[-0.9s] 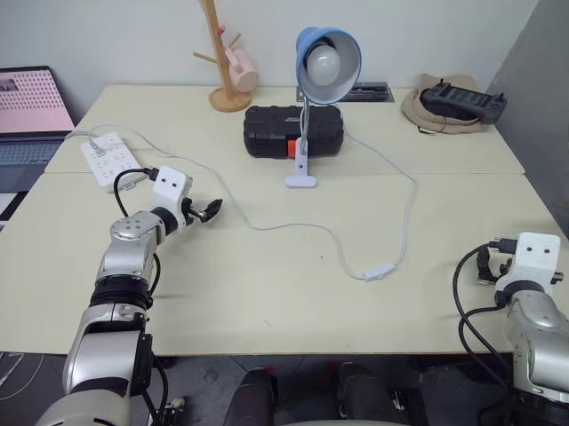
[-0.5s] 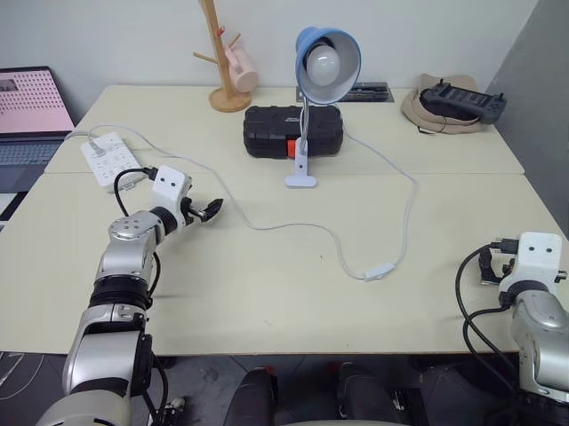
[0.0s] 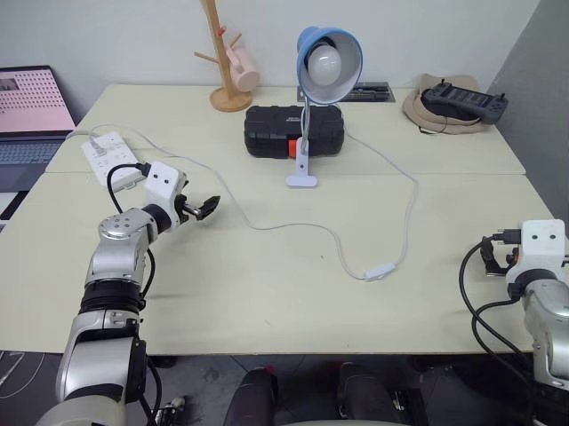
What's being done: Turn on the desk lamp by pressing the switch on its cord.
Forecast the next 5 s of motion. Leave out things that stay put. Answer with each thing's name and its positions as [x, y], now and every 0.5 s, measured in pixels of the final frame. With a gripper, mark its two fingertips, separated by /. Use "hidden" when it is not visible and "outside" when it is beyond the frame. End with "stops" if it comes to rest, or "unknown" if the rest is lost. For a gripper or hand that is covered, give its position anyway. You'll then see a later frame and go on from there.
white inline cord switch: [380, 272] [380, 272] [380, 272] [380, 272] [377, 271] [346, 230] [332, 204] [330, 200] [332, 201] stops
left gripper: [220, 196]/[179, 177] [244, 227]/[217, 199] [268, 258]/[255, 221] [286, 285]/[284, 241] [288, 282]/[285, 238] [301, 254]/[290, 223] [329, 211]/[320, 204] [338, 197]/[330, 198] [337, 194]/[329, 196] [338, 191]/[330, 193] [325, 198]/[315, 196]
right gripper: [485, 240]/[550, 240] [452, 259]/[491, 244] [419, 278]/[432, 249] [392, 296]/[383, 257] [385, 279]/[382, 263] [351, 242]/[357, 231] [335, 217]/[342, 211] [332, 214]/[339, 209] [334, 215]/[342, 209] stops

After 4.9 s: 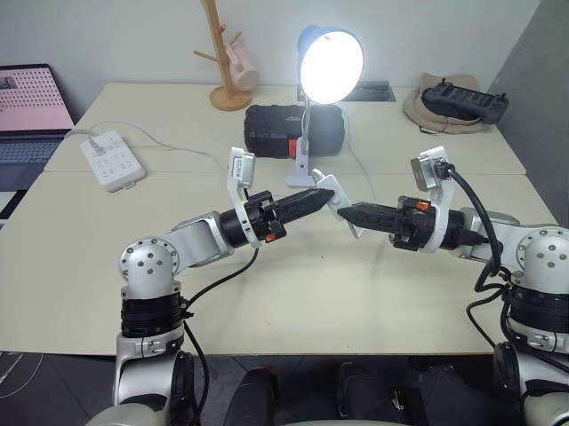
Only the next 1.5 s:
white inline cord switch: [335, 197] [333, 198] [325, 225] [321, 236]
left gripper: [335, 192]/[328, 193] [283, 225]/[264, 206] [264, 240]/[248, 209] [252, 243]/[236, 209]
right gripper: [337, 211]/[344, 207] [336, 211]/[343, 203] [329, 236]/[334, 227] [328, 250]/[332, 225]

